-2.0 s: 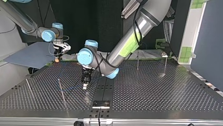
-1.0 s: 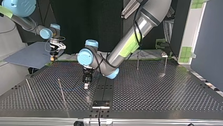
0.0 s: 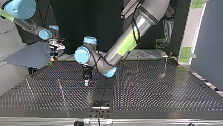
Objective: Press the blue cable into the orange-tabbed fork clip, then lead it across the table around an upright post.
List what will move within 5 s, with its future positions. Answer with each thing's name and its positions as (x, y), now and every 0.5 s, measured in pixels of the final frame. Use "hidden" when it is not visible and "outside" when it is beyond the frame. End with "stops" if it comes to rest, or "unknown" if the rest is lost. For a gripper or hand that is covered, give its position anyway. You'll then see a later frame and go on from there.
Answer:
robot's left gripper: (87, 82) (88, 82) (90, 81) (92, 81) (91, 85) (91, 77) (84, 73) (73, 68) (67, 69) (59, 75) (61, 70)
robot's right gripper: (54, 59) (57, 55) (57, 55) (58, 55) (58, 55) (58, 55) (59, 55) (60, 56) stops

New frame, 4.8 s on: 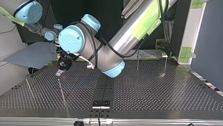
robot's left gripper: (59, 72) (63, 70) (63, 71) (72, 71) (78, 73) (83, 75) (80, 73) (76, 73) (74, 71) (77, 69) (82, 67)

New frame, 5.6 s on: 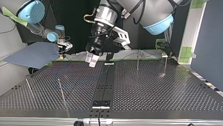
robot's left gripper: (90, 64) (96, 59) (104, 51) (110, 43) (116, 35) (121, 30) (124, 27) (120, 30) (120, 33) stops

